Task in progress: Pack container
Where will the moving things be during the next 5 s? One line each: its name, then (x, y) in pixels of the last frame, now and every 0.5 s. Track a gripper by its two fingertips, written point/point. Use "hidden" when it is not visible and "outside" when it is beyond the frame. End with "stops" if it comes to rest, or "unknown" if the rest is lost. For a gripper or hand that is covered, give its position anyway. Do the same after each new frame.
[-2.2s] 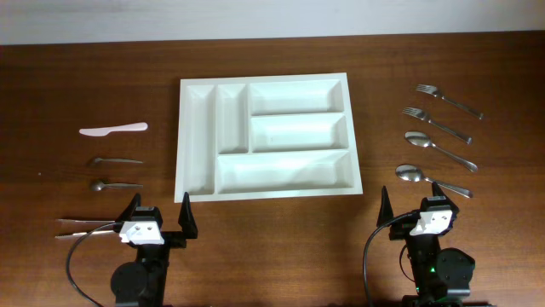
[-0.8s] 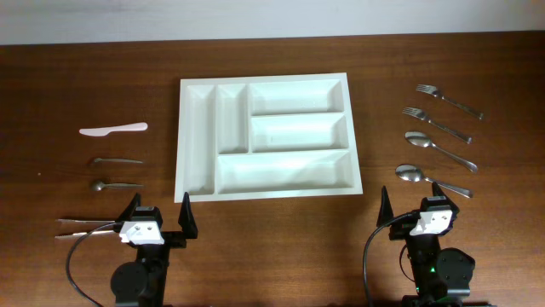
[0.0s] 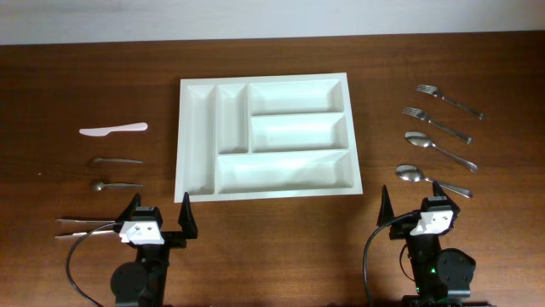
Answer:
robot's right gripper: (386, 187)/(432, 183) (391, 182)/(438, 176) (401, 142)/(454, 134) (450, 132)/(499, 156) (453, 137)/(479, 178) (447, 149)/(458, 186) (443, 152)/(446, 186) (470, 185)/(476, 217) (470, 162)/(476, 204) (451, 175)/(447, 212) (446, 174)/(439, 208)

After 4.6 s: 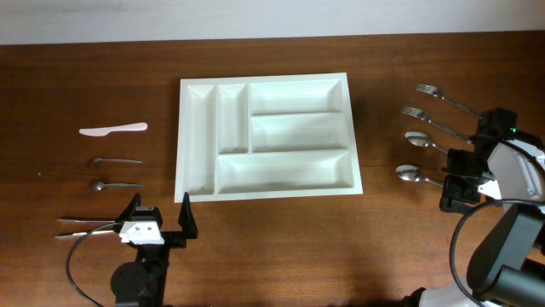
robot's right gripper: (450, 174)/(444, 210) (445, 176)/(438, 210) (444, 176)/(437, 210) (444, 174)/(437, 208) (443, 175)/(437, 209) (443, 178)/(436, 211) (443, 182)/(438, 211) (443, 187)/(440, 206) (443, 184)/(441, 198) (434, 176)/(431, 192) (431, 177)/(429, 189)

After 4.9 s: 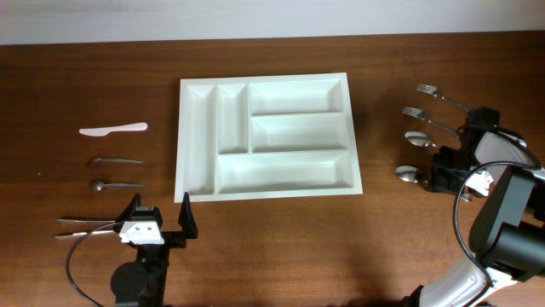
large metal spoon: (433, 182) (433, 182) (433, 182) (437, 176) (440, 166) (387, 139) (333, 111) (300, 96) (299, 101) stops
robot's right gripper: (432, 177)/(430, 190) (431, 178)/(429, 190) (430, 180)/(429, 188) (429, 183)/(429, 184) (434, 156)/(434, 156) (386, 85)/(386, 87) (320, 76)/(322, 80) (313, 79)/(316, 85) (418, 96)/(426, 134) (453, 118)/(456, 156) (454, 130)/(451, 164)

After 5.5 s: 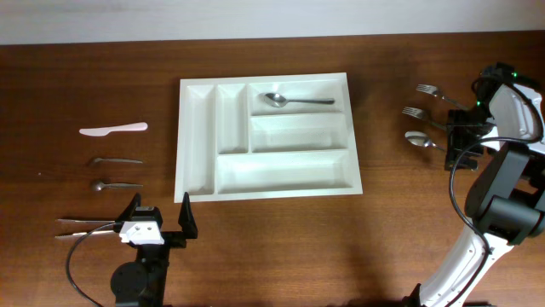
large metal spoon: (441, 151) (441, 151) (441, 151) (441, 151) (441, 151) (441, 151) (441, 151) (441, 151) (440, 148) (439, 146) (436, 125)
robot's right gripper: (450, 136)/(448, 169) (449, 138)/(445, 170) (450, 138)/(443, 168) (448, 141)/(441, 170) (451, 139)/(445, 170) (444, 135)/(439, 166) (442, 137)/(438, 168) (441, 142)/(438, 162) (439, 148)/(438, 156) (437, 152)/(437, 153) (434, 123)/(434, 123)

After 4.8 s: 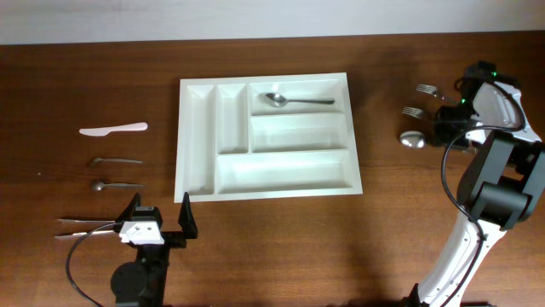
large metal spoon: (439, 144) (405, 105) (333, 94) (291, 104) stops
robot's right gripper: (436, 144)/(436, 144) (402, 93)/(402, 93) (320, 86)/(321, 87) (312, 85)/(314, 91) (393, 79)/(401, 109) (440, 89)/(444, 125) (454, 94)/(455, 129) (451, 107)/(453, 140) (450, 110)/(445, 142) (445, 114)/(439, 145) (447, 112)/(440, 142)

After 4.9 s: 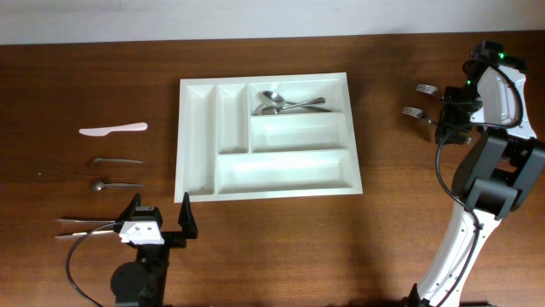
robot's right gripper: (447, 112)/(440, 142) (444, 115)/(438, 145) (445, 116)/(438, 145) (446, 118)/(440, 148) (444, 123)/(439, 152) (443, 128)/(440, 148) (442, 136)/(441, 140) (441, 132)/(441, 132) (452, 100)/(452, 100) (452, 83)/(454, 112) (446, 103)/(444, 133)

